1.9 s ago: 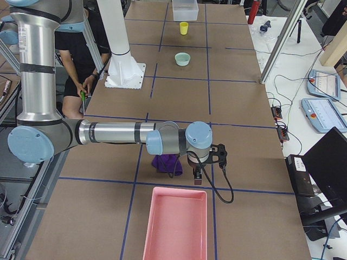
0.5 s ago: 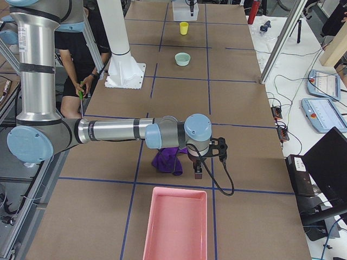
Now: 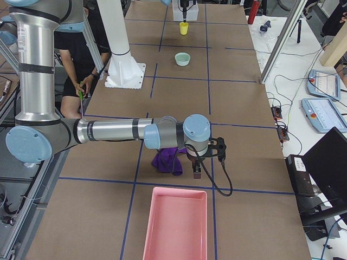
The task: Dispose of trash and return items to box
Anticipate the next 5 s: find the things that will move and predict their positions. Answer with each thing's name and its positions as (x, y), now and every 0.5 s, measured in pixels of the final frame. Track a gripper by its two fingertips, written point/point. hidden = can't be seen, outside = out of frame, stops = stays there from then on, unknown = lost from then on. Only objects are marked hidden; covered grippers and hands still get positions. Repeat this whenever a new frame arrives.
yellow cup: (184, 28) (184, 28) (184, 29) (184, 29) (186, 26) (188, 23) (194, 16) (203, 5) (204, 1) stops
robot's left gripper: (184, 20)/(184, 24) (182, 23)/(182, 27) (182, 25)/(182, 27) (183, 28)/(183, 28) (184, 25)/(184, 26) (186, 23)/(186, 23) (194, 15)/(194, 15) (202, 1)/(202, 2) outside outside outside
robot's right gripper: (196, 155)/(197, 174) (195, 154)/(196, 174) (195, 154)/(196, 174) (196, 153)/(196, 172) (196, 149)/(197, 167) (194, 139)/(196, 157) (188, 135)/(189, 151) (176, 139)/(179, 152) (165, 146)/(171, 159) (168, 145)/(173, 158) (169, 149)/(172, 156)

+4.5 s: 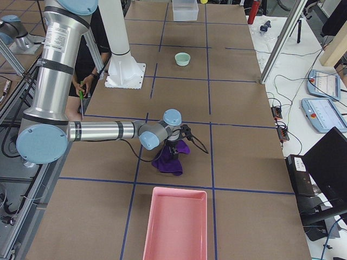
yellow cup: (204, 0) (203, 0) (201, 0) (198, 1) (193, 3) (189, 5) (186, 10) stops
purple cloth: (170, 157) (174, 151) (177, 145) (183, 141) (191, 139) (199, 138) (200, 149) (198, 171) (193, 197) (180, 217) (175, 224)
robot's left gripper: outside outside outside outside outside (188, 5)/(188, 5) (185, 9)/(185, 10) (191, 5)/(188, 8) outside/(195, 0) outside (203, 8)/(202, 11)
robot's right gripper: (168, 145)/(173, 158) (169, 149)/(172, 156) (173, 142)/(173, 143) (184, 132)/(184, 133) (194, 123)/(194, 125) (197, 131)/(198, 132) (198, 141)/(199, 143) (199, 155)/(200, 157) (196, 185)/(198, 186) (181, 211)/(182, 213) (174, 206)/(178, 219)

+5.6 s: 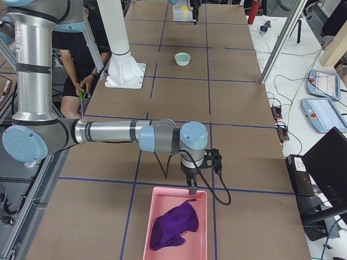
pale green bowl: (182, 59) (182, 59) (182, 59) (182, 59) (184, 54) (192, 42) (199, 27) (201, 12) (198, 3) (191, 0) (188, 2)
robot's left gripper: (196, 23)/(195, 27) (187, 42)/(187, 46) (182, 52)/(182, 57) (181, 56)/(181, 58) (181, 55)/(181, 55) (193, 39)/(193, 39) (198, 26)/(198, 26) (202, 9)/(202, 10) outside outside outside
robot's right gripper: (189, 171)/(191, 191) (194, 153)/(194, 172) (195, 148)/(196, 167) (196, 147)/(196, 166) (196, 146)/(198, 164) (196, 147)/(197, 165) (195, 153)/(196, 172) (194, 156)/(193, 175) stops

